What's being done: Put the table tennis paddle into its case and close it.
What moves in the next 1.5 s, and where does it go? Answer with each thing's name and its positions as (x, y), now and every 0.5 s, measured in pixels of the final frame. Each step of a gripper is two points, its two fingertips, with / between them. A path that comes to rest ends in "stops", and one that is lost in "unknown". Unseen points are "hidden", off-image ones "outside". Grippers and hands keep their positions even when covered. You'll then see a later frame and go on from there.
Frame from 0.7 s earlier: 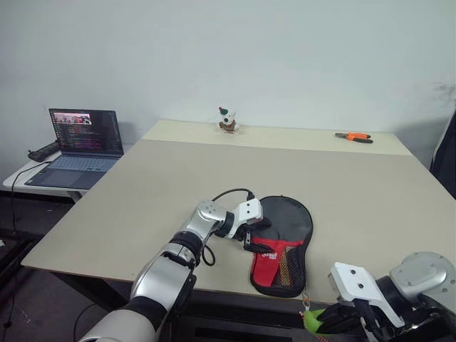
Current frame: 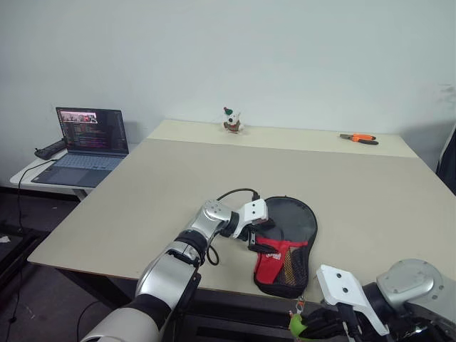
green plush zipper charm: (301, 326) (290, 328) (286, 311) (284, 309)
left gripper: (276, 224)/(279, 252) (272, 224)/(274, 251) (249, 218)/(255, 244) (215, 201)/(231, 224)
right gripper: (301, 321)/(299, 335) (286, 309)/(293, 324) (303, 220)/(292, 242) (311, 193)/(304, 204)

